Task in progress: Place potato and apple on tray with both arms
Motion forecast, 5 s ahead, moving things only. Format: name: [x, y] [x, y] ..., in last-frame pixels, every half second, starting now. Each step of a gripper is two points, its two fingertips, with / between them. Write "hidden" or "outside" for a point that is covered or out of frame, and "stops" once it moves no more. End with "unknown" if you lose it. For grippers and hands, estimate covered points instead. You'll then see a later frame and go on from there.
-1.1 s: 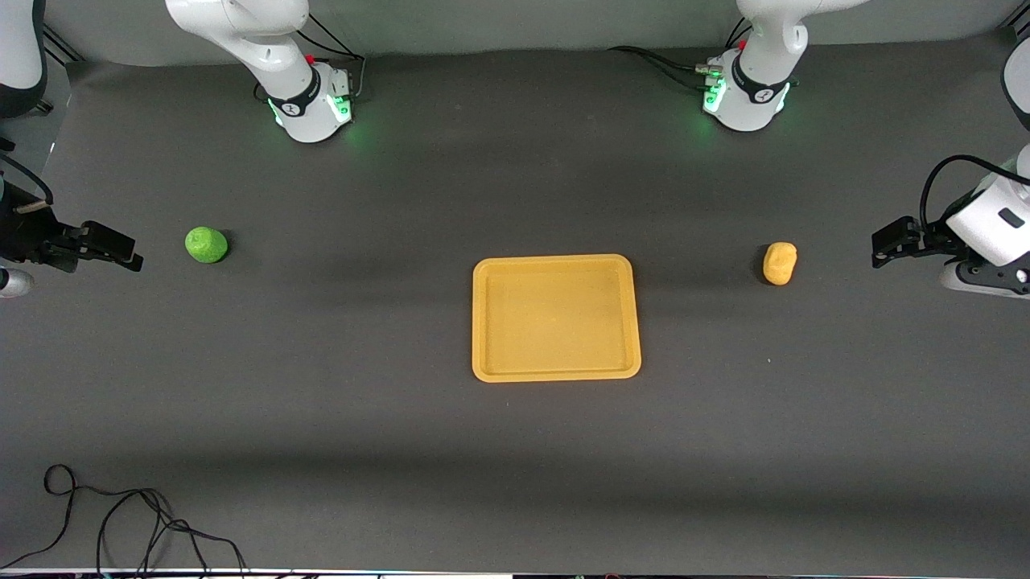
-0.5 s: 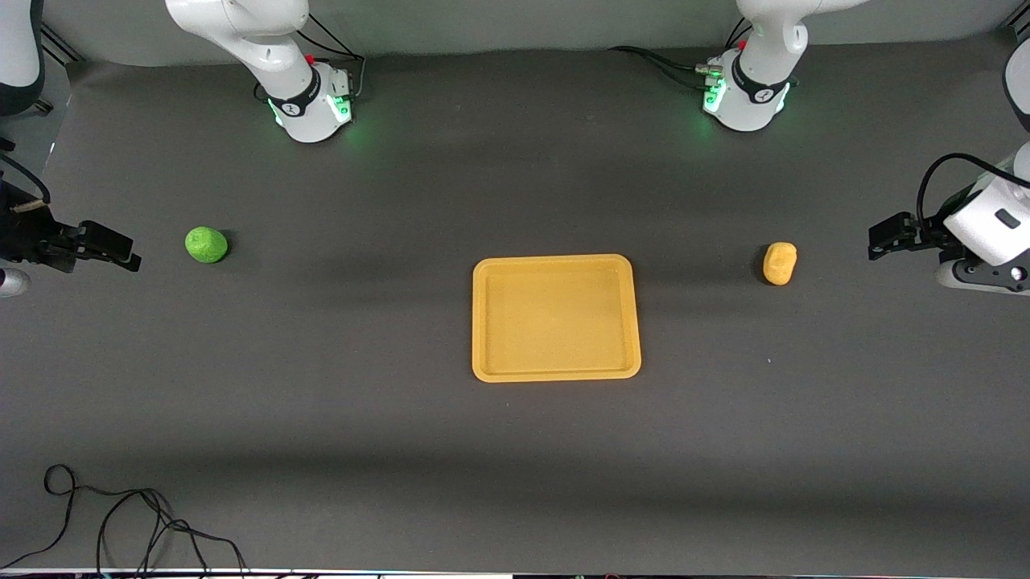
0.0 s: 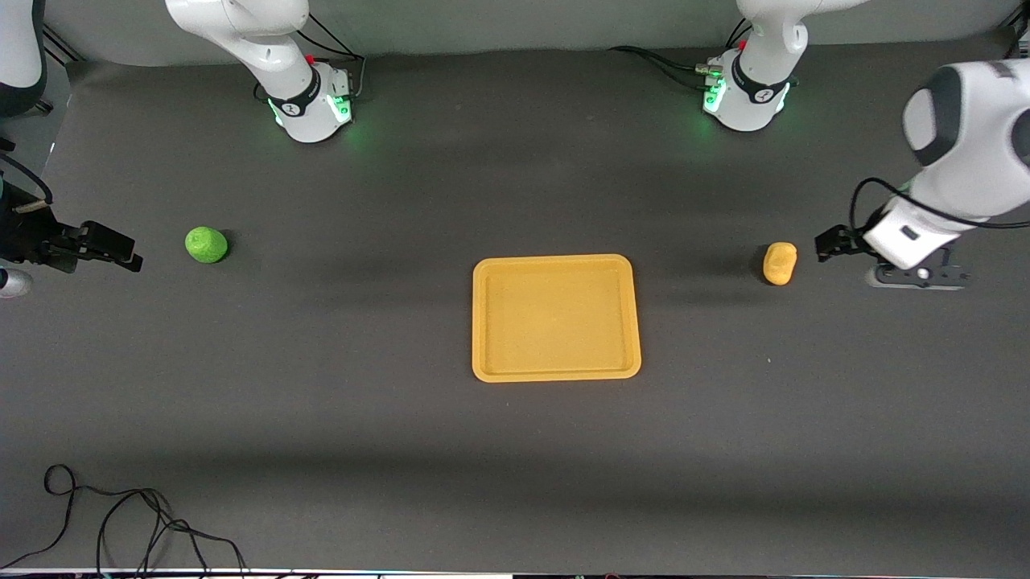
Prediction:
yellow potato: [779, 262] [779, 262] [779, 261] [764, 259] [680, 278] [621, 301] [607, 316] [600, 322] stops
green apple: [206, 244] [206, 244] [206, 244] [206, 244] [206, 244] [206, 244] [206, 244] [205, 244] [204, 244] [191, 257] [129, 278]
robot's left gripper: [822, 252]/[876, 252] [771, 242]/[814, 244] [753, 258]/[780, 263] [757, 258]/[782, 260] [660, 291]/[680, 290] [612, 305]/[631, 305] [599, 317]/[639, 316] [630, 318]/[676, 315] [776, 302]/[834, 303] [865, 285]/[935, 287] [885, 274]/[957, 275]
robot's right gripper: [76, 266]/[136, 266] [75, 264]/[134, 263] [33, 239]/[89, 236] [49, 174]/[99, 169] [73, 177]/[120, 171] [122, 210]/[164, 206] [155, 230]/[194, 228] [172, 239]/[210, 237] [179, 242]/[216, 240] [179, 252]/[206, 249] [82, 274]/[118, 268]

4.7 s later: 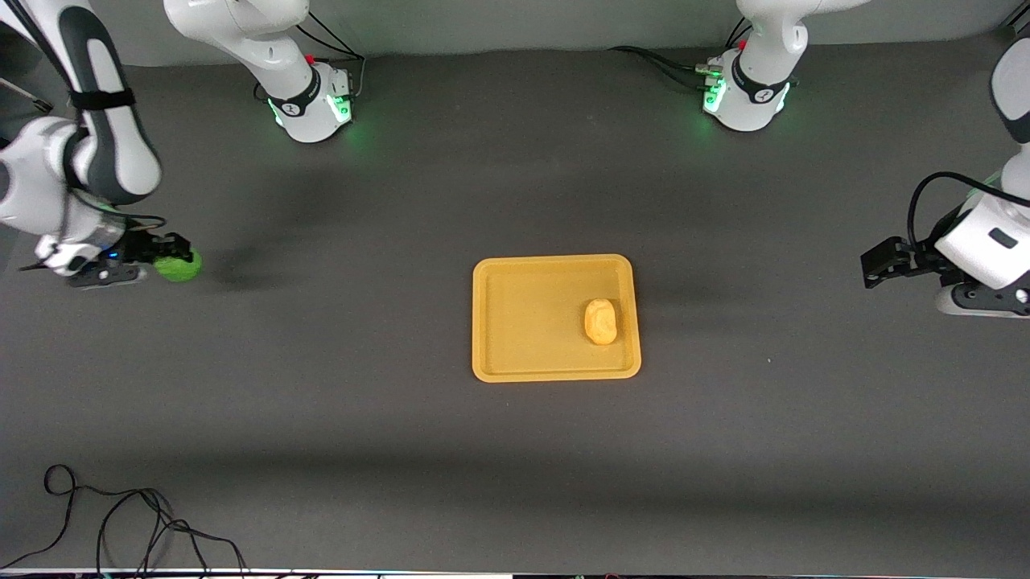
green apple: [177, 262] [109, 285] [245, 324] [385, 311] [525, 293] [544, 303] [544, 315] stops
robot's left gripper: [871, 281]/[942, 283] [896, 272]/[967, 271] [923, 266]/[994, 263] [945, 254]/[1018, 251] [947, 243]/[1022, 242] [955, 239]/[1028, 240] [942, 240]/[1017, 245] [933, 243]/[1008, 249] stops
robot's right gripper: [158, 261]/[186, 257] [81, 283]/[120, 277] [219, 322]/[259, 320] [447, 296]/[483, 303] [519, 284]/[551, 291] [521, 308]/[549, 316] [526, 309]/[557, 317] [510, 292]/[556, 305] [372, 266]/[429, 280] [199, 245]/[257, 251] [91, 244]/[149, 241]

